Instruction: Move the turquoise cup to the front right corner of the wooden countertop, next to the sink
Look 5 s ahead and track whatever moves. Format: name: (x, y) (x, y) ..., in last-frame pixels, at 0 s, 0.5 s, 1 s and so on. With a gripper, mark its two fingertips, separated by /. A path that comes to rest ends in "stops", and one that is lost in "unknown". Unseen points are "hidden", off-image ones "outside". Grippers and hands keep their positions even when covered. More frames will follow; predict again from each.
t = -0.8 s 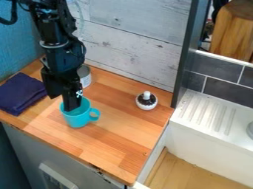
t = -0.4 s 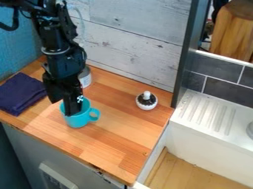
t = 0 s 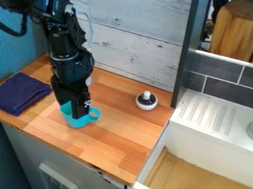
turquoise cup: (77, 112) (77, 112) (77, 112) (75, 112) (72, 112) (84, 109) (116, 131) (133, 144) (129, 142) (124, 140) (123, 140)
black robot gripper: (62, 105)/(78, 118) (66, 111)/(81, 125) (70, 116)/(86, 131) (72, 118)/(81, 126) (71, 117)/(75, 121) (83, 116)/(86, 119) (113, 140)/(116, 144) (128, 155)/(132, 160) (125, 156)/(129, 160) (107, 133)/(114, 139) (83, 98)/(95, 108)

